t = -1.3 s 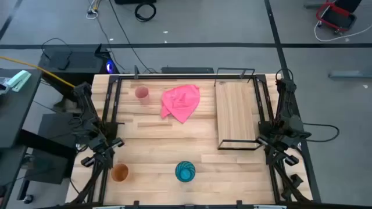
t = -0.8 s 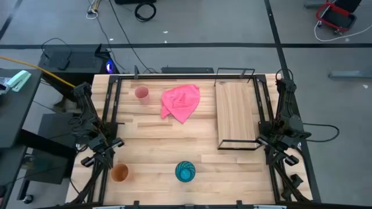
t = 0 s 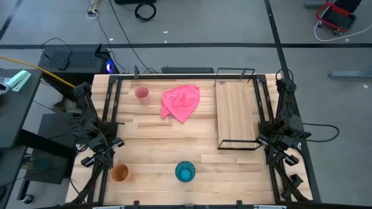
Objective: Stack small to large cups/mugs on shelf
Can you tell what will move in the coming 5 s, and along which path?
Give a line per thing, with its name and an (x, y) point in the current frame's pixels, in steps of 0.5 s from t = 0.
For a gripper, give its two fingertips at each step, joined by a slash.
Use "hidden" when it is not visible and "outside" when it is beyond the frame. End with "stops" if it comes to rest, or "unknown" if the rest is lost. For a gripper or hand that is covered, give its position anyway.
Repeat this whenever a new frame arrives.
robot's left gripper: (112, 169)/(110, 169) (111, 168)/(110, 169) (109, 167)/(108, 168) (97, 155)/(96, 156) (96, 153)/(94, 154) (100, 146)/(100, 146) (98, 142)/(97, 143) (101, 104)/(101, 105) (98, 75)/(98, 76) (104, 55)/(104, 56) (103, 59)/(103, 60)
robot's right gripper: (269, 166)/(267, 165) (269, 166)/(267, 164) (269, 166)/(267, 165) (269, 166)/(267, 164) (269, 166)/(267, 164) (269, 166)/(267, 164) (274, 157)/(272, 155) (300, 113)/(297, 111) (287, 68)/(285, 66) (280, 58)/(278, 56) (278, 61)/(276, 59)

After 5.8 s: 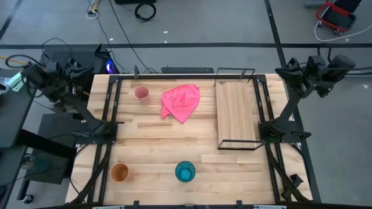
robot's left gripper: (93, 69)/(93, 70) (97, 88)/(96, 89) (113, 96)/(113, 97) (127, 96)/(127, 97) (127, 86)/(127, 87) (128, 85)/(128, 86) (121, 80)/(123, 81) (126, 86)/(128, 87) (130, 89)/(133, 90) (133, 89)/(138, 90) (135, 90)/(140, 91)
robot's right gripper: (275, 73)/(274, 72) (261, 90)/(261, 88) (249, 102)/(250, 100) (245, 107)/(245, 106) stops

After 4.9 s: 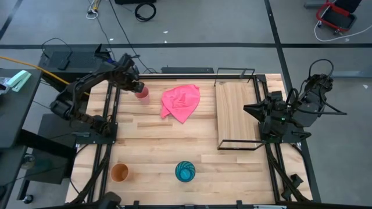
pink plastic cup: (142, 95) (142, 95) (145, 94) (157, 81) (170, 88) (186, 104) (195, 116) (198, 121) (201, 121) (201, 124) (202, 124)
robot's left gripper: (134, 90)/(139, 91) (136, 89)/(139, 90) (140, 88)/(140, 89) (152, 73)/(152, 74) (165, 80)/(165, 80) (183, 98)/(183, 98) (193, 108)/(193, 108) (197, 113)/(197, 113) (198, 114)/(198, 114) (199, 116)/(199, 116) (200, 115)/(201, 116)
robot's right gripper: (243, 108)/(244, 107) (243, 109)/(244, 107) (243, 109)/(244, 107) (243, 109)/(244, 107) (243, 109)/(244, 107) (243, 109)/(244, 108) (242, 114)/(242, 112) (240, 112)/(241, 111) (238, 108)/(239, 106) (228, 113)/(230, 111) (220, 117)/(222, 115)

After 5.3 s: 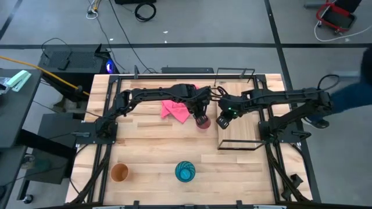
pink plastic cup: (203, 124) (202, 122) (200, 120) (200, 120) (200, 120) (201, 119) (201, 118) (213, 103) (229, 88) (235, 83) (241, 95)
robot's left gripper: (200, 113)/(201, 116) (195, 103)/(196, 105) (175, 93)/(176, 95) (167, 82)/(168, 84) (167, 82)/(169, 84) (168, 82)/(169, 84) (168, 82)/(169, 84) (169, 82)/(170, 83) (169, 83)/(170, 84) stops
robot's right gripper: (219, 117)/(222, 115) (215, 113)/(218, 110) (207, 111)/(209, 109) (206, 113)/(208, 111) (204, 116)/(207, 113) (204, 115)/(206, 113) (204, 111)/(204, 111) (213, 96)/(213, 96) (235, 81)/(235, 81) (243, 75)/(243, 75) (247, 90)/(247, 90)

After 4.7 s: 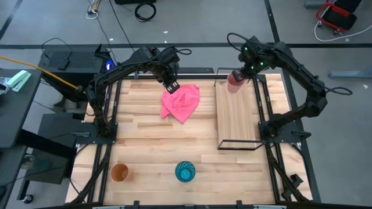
pink plastic cup: (235, 83) (241, 104) (241, 122) (240, 130) (240, 131) stops
robot's left gripper: (171, 83)/(172, 84) (173, 82)/(174, 83) (173, 82)/(174, 83) (173, 82)/(174, 83) (173, 82)/(174, 83) (173, 83)/(173, 83) (172, 83)/(173, 83) (163, 96)/(163, 97) (144, 120)/(144, 121) (125, 145)/(126, 145) (107, 158)/(109, 159)
robot's right gripper: (241, 78)/(241, 78) (248, 99)/(248, 99) (247, 118)/(247, 118) (244, 126)/(244, 126) (245, 127)/(245, 127) (244, 128)/(246, 126) (245, 125)/(248, 123) (242, 113)/(244, 111) (242, 111)/(244, 108) stops

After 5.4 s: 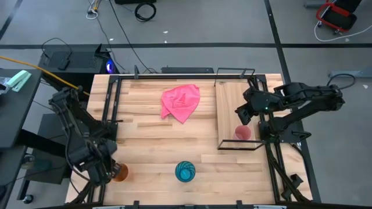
orange plastic cup: (121, 173) (121, 173) (121, 173) (121, 173) (122, 171) (127, 165) (143, 140) (164, 119) (189, 105) (194, 108) (198, 111)
robot's left gripper: (107, 163)/(111, 165) (109, 166)/(115, 170) (113, 165)/(118, 168) (113, 166)/(116, 168) (114, 167)/(115, 167) (118, 164)/(118, 164) (130, 140)/(130, 140) (156, 108)/(156, 108) (183, 99)/(183, 99) (194, 102)/(194, 102) (195, 106)/(195, 106)

